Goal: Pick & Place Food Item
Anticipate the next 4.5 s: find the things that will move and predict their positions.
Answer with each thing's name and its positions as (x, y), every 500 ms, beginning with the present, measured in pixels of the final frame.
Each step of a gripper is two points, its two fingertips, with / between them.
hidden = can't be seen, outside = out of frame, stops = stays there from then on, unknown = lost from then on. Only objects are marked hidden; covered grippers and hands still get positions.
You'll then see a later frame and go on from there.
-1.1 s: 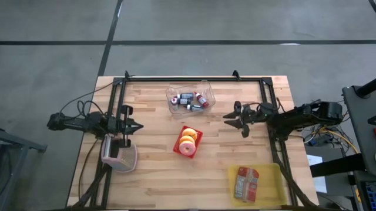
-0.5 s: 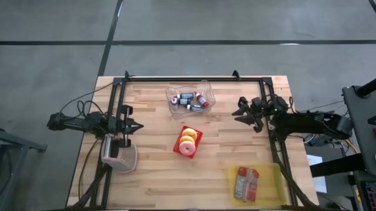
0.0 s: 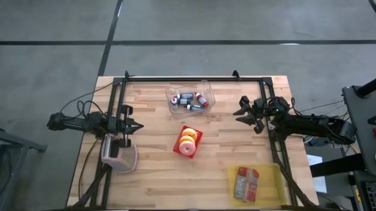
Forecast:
robot's right gripper: (235, 118)/(233, 114) (236, 114)/(234, 110) (237, 116)/(236, 112) (235, 128)/(234, 123) (241, 135)/(239, 130) stops

